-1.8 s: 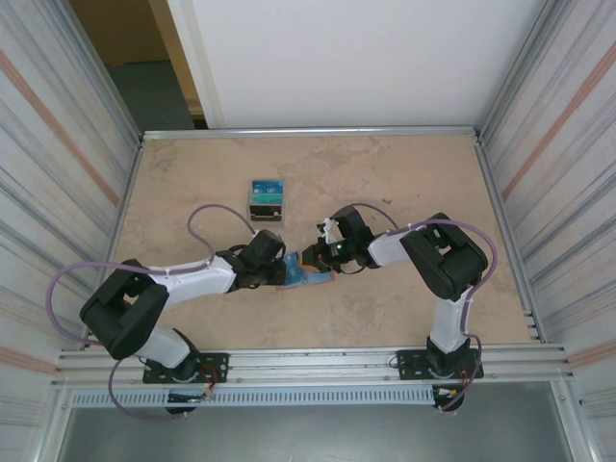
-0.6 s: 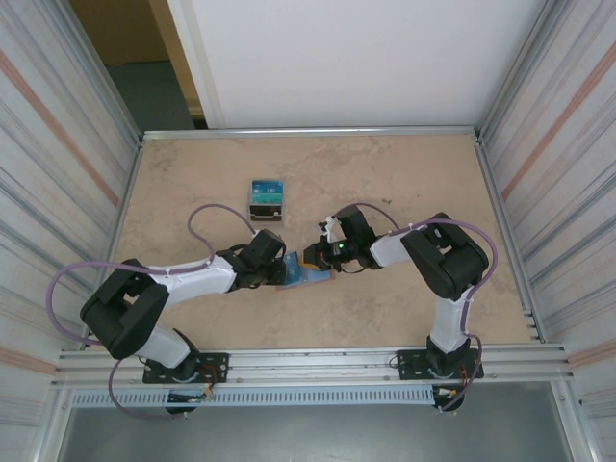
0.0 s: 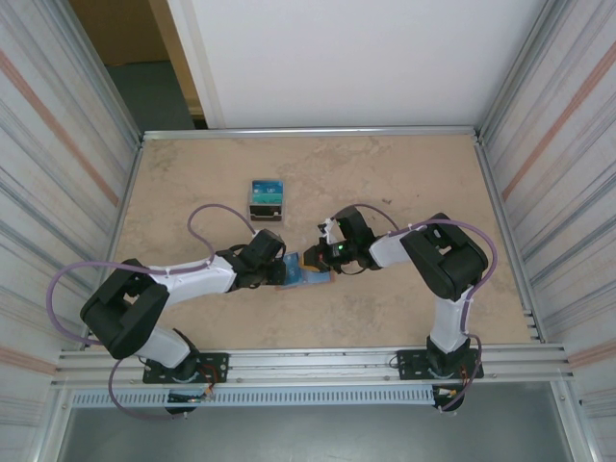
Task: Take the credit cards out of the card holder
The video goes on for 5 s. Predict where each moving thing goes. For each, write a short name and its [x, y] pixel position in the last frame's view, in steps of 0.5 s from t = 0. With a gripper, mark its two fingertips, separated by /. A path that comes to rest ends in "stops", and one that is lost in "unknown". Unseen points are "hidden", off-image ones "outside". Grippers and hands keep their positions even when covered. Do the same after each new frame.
blue credit card: [292, 269] [296, 269] [302, 269] [306, 268] [309, 267] [307, 267] [307, 266] [316, 259] [324, 248] [314, 242] [313, 251]
robot's left gripper: [277, 271]/[283, 271] [278, 270]/[283, 270] [273, 269]/[286, 269] [270, 258]/[296, 263] [268, 264]/[292, 270] [273, 266]/[296, 271] [277, 267]/[295, 271] [285, 272]/[299, 274] [278, 251]/[297, 254] [275, 229]/[292, 245] [299, 240]/[305, 260]
robot's right gripper: [299, 263]/[299, 263] [306, 265]/[307, 265] [312, 264]/[313, 264] [313, 264]/[314, 264] [317, 262]/[318, 262] [310, 258]/[313, 260] [307, 262]/[308, 263] [321, 255]/[322, 255] [331, 242]/[331, 242] [320, 237]/[320, 237] [317, 251]/[317, 250]

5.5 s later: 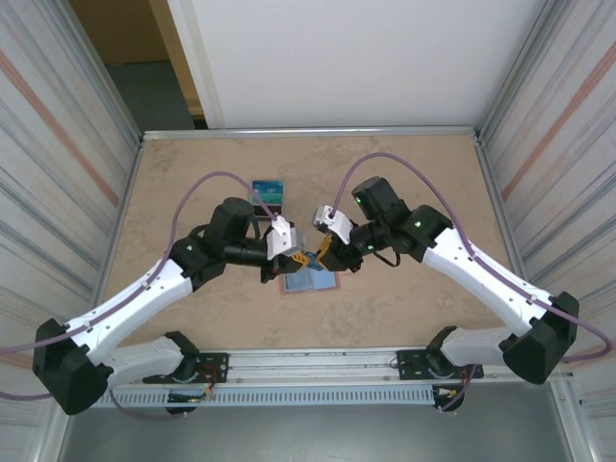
blue credit card: [312, 260] [299, 256] [303, 250] [304, 250] [307, 255] [308, 261] [312, 260] [294, 227] [276, 195] [267, 177] [269, 180]
robot's left gripper: [310, 259]/[310, 260] [291, 256]/[291, 257] [295, 249]/[295, 250] [293, 247]/[297, 259] [276, 232]/[290, 259] [297, 242]/[303, 264] [308, 256]/[308, 257] [284, 201]/[284, 202] [265, 178]/[266, 179] stops
robot's right gripper: [316, 258]/[318, 252] [325, 256]/[333, 240] [310, 255]/[314, 239] [307, 254]/[307, 253] [314, 258]/[314, 257] [316, 264]/[316, 263] [315, 265]/[317, 257] [321, 253]/[339, 226] [340, 225]/[369, 206] [352, 214]/[386, 201] [355, 212]/[389, 201]

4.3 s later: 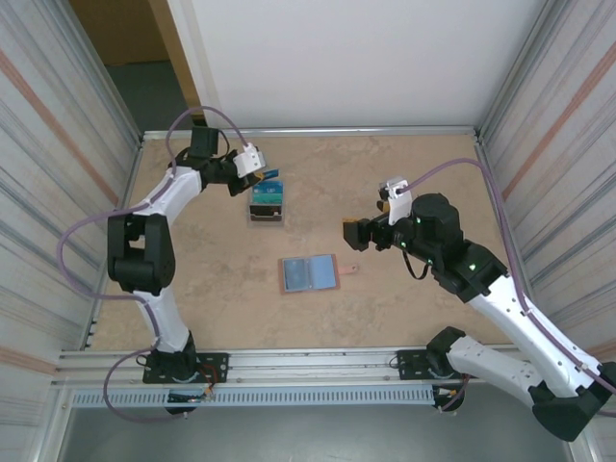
blue credit card: [266, 175] [268, 179] [271, 182] [275, 185] [279, 185] [279, 181] stops
clear card stand with cards: [267, 201] [268, 201] [269, 200] [272, 201] [277, 202] [281, 198] stops
robot's left gripper: [263, 173]/[263, 174] [265, 179]/[265, 179] [266, 182]/[266, 182] [271, 183]/[271, 184] [279, 185]/[279, 186] [278, 180]/[278, 180] [274, 175]/[278, 180] [266, 161]/[272, 170] [249, 195]/[269, 207] [232, 227]/[266, 236] [213, 241]/[247, 238]
robot's right gripper: [346, 217]/[378, 202] [354, 213]/[388, 201] [355, 212]/[389, 202] [354, 213]/[387, 203] [356, 216]/[389, 205] [356, 218]/[389, 206] [355, 219]/[387, 207] [355, 221]/[385, 211] [333, 240]/[360, 232] [313, 264]/[331, 258] [294, 273]/[308, 268]

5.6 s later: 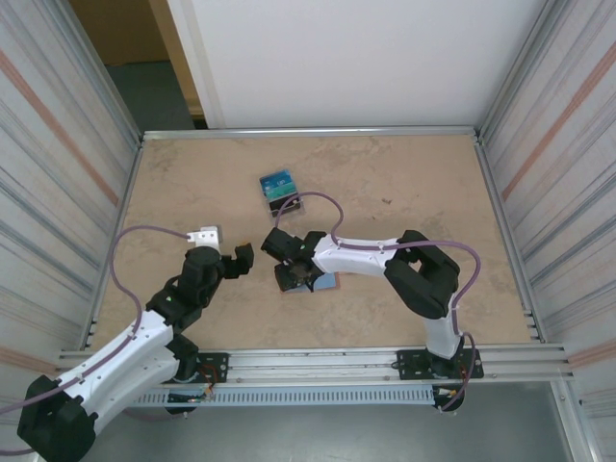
open card holder wallet: [310, 273] [310, 273] [304, 280] [301, 285] [301, 285] [301, 285] [301, 285] [305, 279] [306, 274] stops
blue credit card: hidden hidden [287, 286] [287, 291] [288, 291] [288, 291] [289, 290] [293, 284] [295, 277] [291, 271] [291, 271]
robot's left gripper: [211, 246]/[245, 243] [211, 247]/[245, 243] [218, 247]/[251, 246] [220, 247]/[254, 248] [234, 250]/[269, 256] [242, 270]/[276, 278] [240, 276]/[274, 282] [246, 273]/[280, 278] [249, 258]/[282, 264] [246, 254]/[279, 259] [245, 261]/[278, 266]
robot's right gripper: [285, 279]/[299, 274] [289, 278]/[298, 275] [289, 283]/[291, 282] [295, 280]/[302, 278] [321, 270]/[329, 269] [324, 256]/[332, 256] [308, 266]/[314, 266] [305, 276]/[310, 277] [309, 270]/[314, 271] [307, 265]/[311, 266] [301, 270]/[306, 271]

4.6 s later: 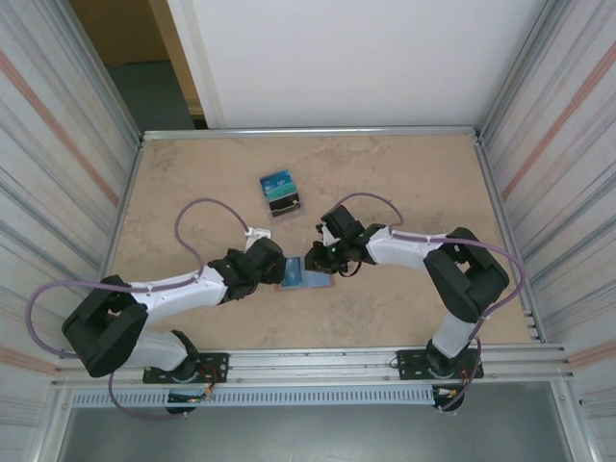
blue credit card: [291, 271] [292, 271] [291, 271] [290, 271] [289, 271] [289, 270] [290, 270] [291, 270] [295, 270] [300, 270] [303, 270]
robot's left gripper: [245, 255]/[278, 260] [245, 262]/[278, 267] [245, 265]/[278, 270] [244, 265]/[277, 271] [243, 265]/[276, 271] [243, 264]/[276, 270] [243, 264]/[276, 270] [243, 265]/[277, 270] [244, 266]/[277, 271] [243, 266]/[276, 273] [250, 257]/[283, 264]
robot's right gripper: [305, 266]/[310, 267] [300, 269]/[305, 270] [299, 270]/[303, 271] [298, 269]/[299, 270] [295, 268]/[297, 269] [295, 269]/[298, 270] [298, 270]/[298, 270] [300, 269]/[300, 269] [304, 268]/[305, 268] [311, 268]/[311, 268] [312, 268]/[313, 268]

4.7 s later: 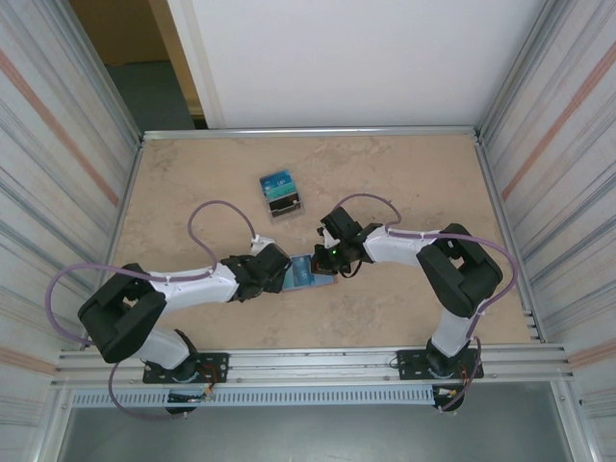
blue credit card: [302, 270] [304, 270] [305, 269] [306, 266] [302, 266] [301, 265] [308, 262] [319, 257] [319, 255] [314, 261] [309, 274]
robot's left gripper: [243, 264]/[276, 272] [255, 255]/[287, 263] [257, 255]/[289, 265] [257, 252]/[288, 264] [257, 251]/[288, 264] [257, 251]/[288, 263] [254, 249]/[285, 261] [253, 239]/[285, 252] [241, 229]/[274, 240] [268, 238]/[290, 260] [300, 263]/[303, 274]
robot's right gripper: [313, 268]/[313, 268] [312, 269]/[312, 269] [313, 268]/[313, 268] [314, 262]/[315, 263] [307, 260]/[311, 262] [302, 259]/[303, 259] [312, 256]/[312, 256] [324, 251]/[324, 251] [322, 252]/[323, 252] [312, 257]/[312, 257] [308, 268]/[308, 268]

